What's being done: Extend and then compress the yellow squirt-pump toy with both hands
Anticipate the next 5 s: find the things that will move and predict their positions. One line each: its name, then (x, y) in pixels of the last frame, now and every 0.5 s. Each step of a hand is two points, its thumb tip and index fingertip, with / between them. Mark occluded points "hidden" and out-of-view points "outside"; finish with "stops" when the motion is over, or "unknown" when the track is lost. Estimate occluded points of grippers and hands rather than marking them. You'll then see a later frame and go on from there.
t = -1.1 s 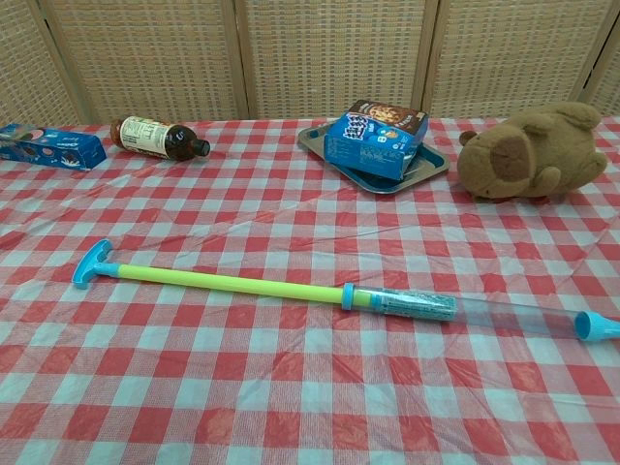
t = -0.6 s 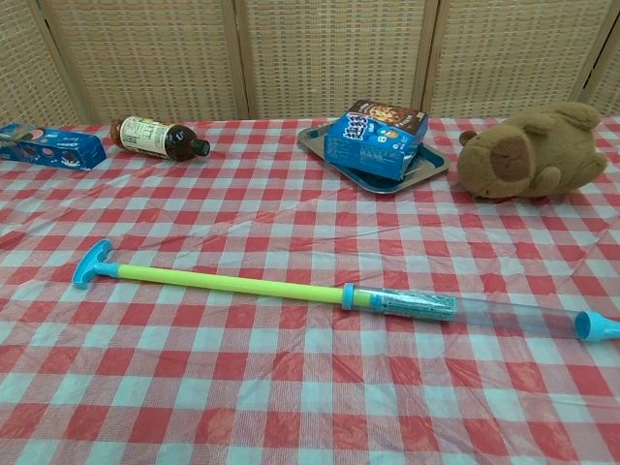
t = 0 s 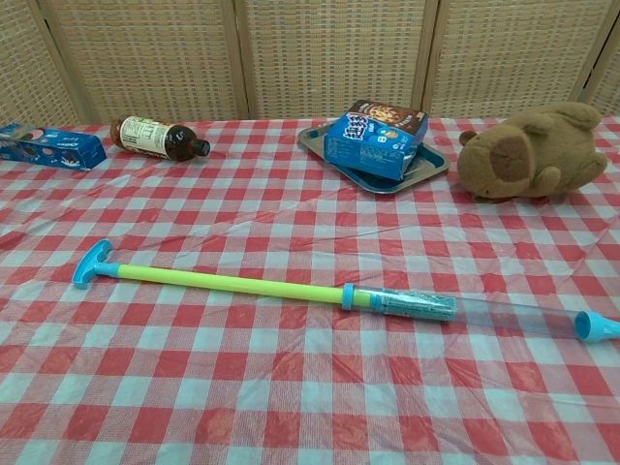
yellow and blue squirt-pump toy: (354, 296) (354, 296) (354, 296) (354, 296) (354, 296) (354, 296) (372, 287) (375, 227) (351, 156) (305, 155) (310, 153)
left robot hand: outside (71, 201)/(80, 175) (123, 237)/(136, 221) (136, 266)/(150, 249) (137, 276)/(150, 261) (136, 282)/(148, 268) (140, 265)/(148, 252) (128, 218)/(134, 204) (101, 169)/(107, 151) (79, 154)/(83, 137) (85, 153)/(89, 137)

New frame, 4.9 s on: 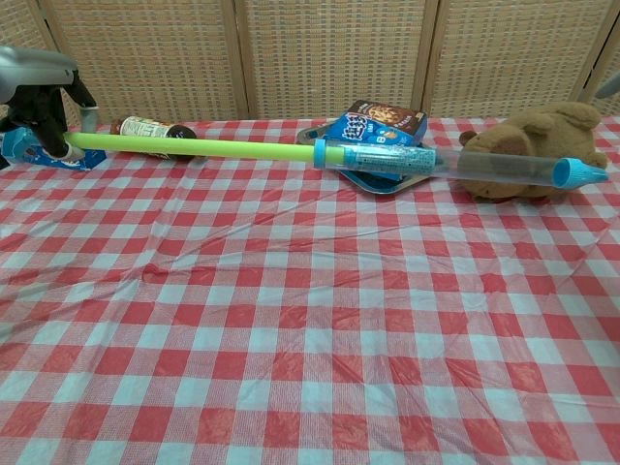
yellow and blue squirt-pump toy: (308, 153) (320, 153) (330, 162) (339, 162) (339, 163) (333, 165) (334, 173) (332, 180) (333, 185) (350, 186) (349, 184)
left robot hand: (83, 153)/(87, 137) (91, 155)/(95, 139) (99, 163)/(104, 146) (101, 163)/(107, 146) (99, 166)/(105, 148) (114, 175)/(119, 156) (152, 184)/(156, 165) (180, 187)/(183, 169) (199, 193)/(204, 173) (212, 195)/(217, 175) (210, 193)/(215, 172)
right robot hand: (618, 180)/(597, 95) (598, 195)/(573, 114) (578, 197)/(565, 139) (573, 204)/(563, 152) (568, 197)/(567, 159) (542, 190)/(542, 158) (498, 197)/(496, 164) (463, 207)/(461, 174) (444, 213)/(442, 179) (451, 213)/(443, 177) (451, 213)/(436, 173)

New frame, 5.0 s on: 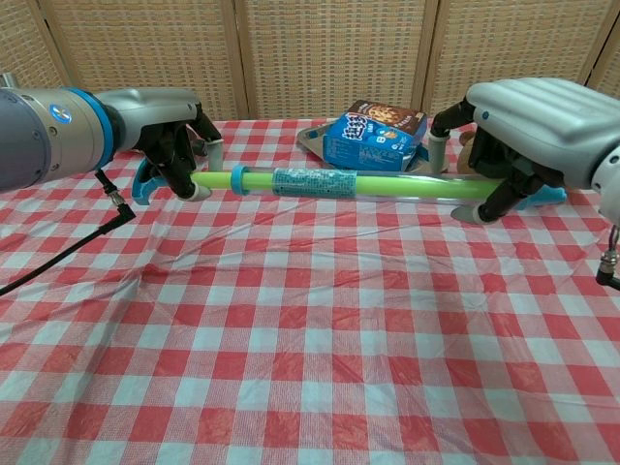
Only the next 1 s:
yellow and blue squirt-pump toy: (349, 184) (338, 248) (337, 251)
left robot hand: (210, 193)/(215, 172) (183, 214)/(209, 163) (95, 201)/(131, 104)
right robot hand: (451, 213)/(436, 173) (499, 233)/(453, 127) (599, 243)/(548, 101)

